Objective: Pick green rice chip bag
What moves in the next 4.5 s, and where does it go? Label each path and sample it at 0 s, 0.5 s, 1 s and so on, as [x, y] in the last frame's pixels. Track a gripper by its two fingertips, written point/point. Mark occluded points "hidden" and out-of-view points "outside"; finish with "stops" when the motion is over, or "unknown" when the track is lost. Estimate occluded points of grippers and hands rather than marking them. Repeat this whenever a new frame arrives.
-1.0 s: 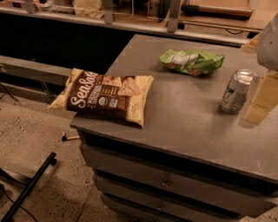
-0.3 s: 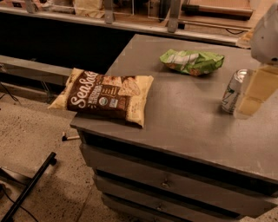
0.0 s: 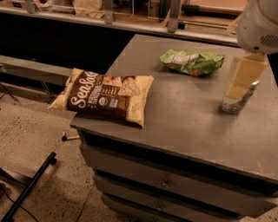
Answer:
green rice chip bag: [192, 62] [192, 62] [192, 62] [192, 62] [192, 62] [192, 62] [192, 62] [192, 61] [191, 57] [193, 52]
robot gripper: [230, 101]/[228, 30] [215, 81]/[215, 22] [201, 73]/[202, 26] [199, 74]/[202, 33] [198, 75]/[201, 38] [198, 77]/[201, 42] [197, 75]/[199, 51] [198, 72]/[198, 58] [197, 60]/[195, 52] [200, 55]/[198, 47]

